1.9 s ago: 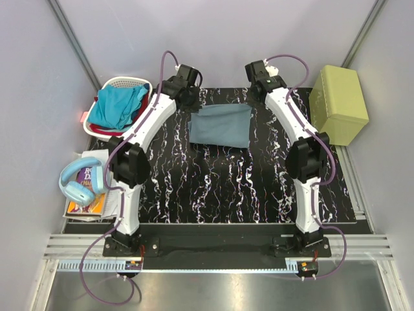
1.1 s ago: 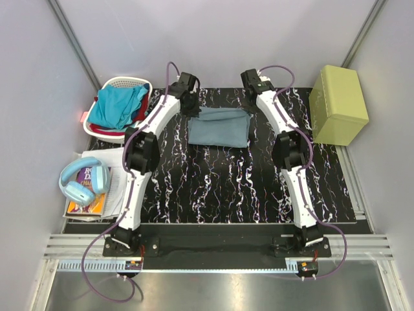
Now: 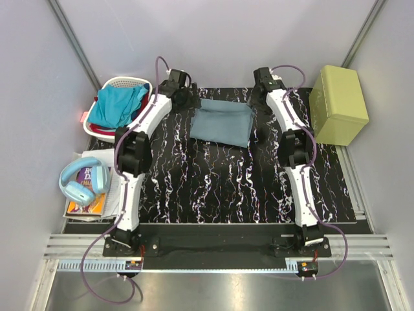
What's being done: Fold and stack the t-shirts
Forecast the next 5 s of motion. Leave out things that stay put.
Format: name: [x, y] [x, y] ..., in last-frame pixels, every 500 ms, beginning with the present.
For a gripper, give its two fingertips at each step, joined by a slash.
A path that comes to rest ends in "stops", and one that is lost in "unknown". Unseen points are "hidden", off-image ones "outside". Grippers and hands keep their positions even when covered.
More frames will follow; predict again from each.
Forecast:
grey-blue folded t-shirt: [223, 122] [223, 122] [223, 122] [224, 133] [223, 157] [223, 163] [223, 163] [223, 163] [223, 164] [223, 168] [223, 168]
robot's left gripper: [181, 111]/[199, 107] [195, 122]/[214, 119] [197, 133]/[214, 130] [200, 143]/[207, 142] [203, 176]/[210, 177] [198, 156]/[212, 157] [194, 152]/[213, 151] [189, 161]/[207, 161] [191, 160]/[209, 160] [209, 138]/[221, 139] [215, 150]/[216, 150]
robot's right gripper: [252, 108]/[264, 113] [236, 129]/[249, 132] [238, 136]/[247, 139] [244, 148]/[245, 148] [249, 169]/[250, 170] [238, 149]/[254, 152] [238, 142]/[238, 142] [230, 141]/[230, 141] [230, 145]/[230, 145] [233, 118]/[245, 120] [248, 135]/[249, 135]

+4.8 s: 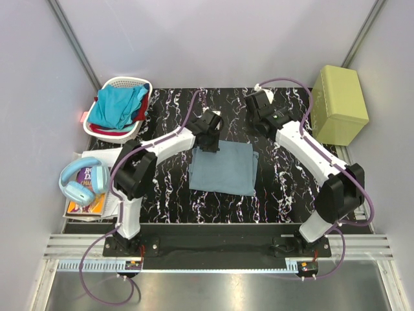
robot's left gripper: [216, 151]/[216, 151] [214, 154]/[215, 154] [212, 140]/[213, 140] [208, 146]/[210, 146] [200, 151]/[200, 151] [200, 125]/[203, 125] [200, 143]/[202, 143] [202, 149]/[203, 148] [190, 146]/[205, 146] [199, 174]/[207, 175] [201, 175]/[208, 176]
robot's right gripper: [247, 131]/[248, 131] [250, 137]/[251, 137] [251, 137]/[252, 137] [252, 139]/[253, 140] [253, 140]/[254, 140] [252, 140]/[253, 140] [253, 141]/[254, 142] [253, 142]/[254, 142] [248, 141]/[258, 142] [242, 166]/[242, 166] [238, 167]/[244, 168]

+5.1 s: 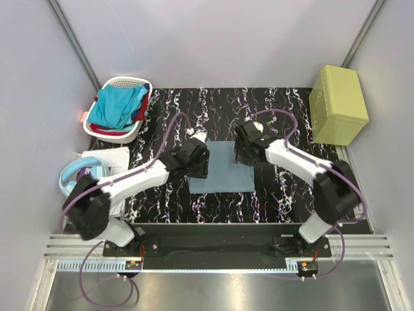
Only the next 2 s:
robot's left gripper: [198, 171]/[207, 172] [184, 179]/[204, 180] [183, 188]/[203, 186] [157, 165]/[182, 166] [149, 167]/[175, 169]
robot's right gripper: [235, 161]/[246, 163] [243, 163]/[255, 165] [243, 172]/[255, 173] [259, 152]/[272, 155] [260, 152]/[274, 156]

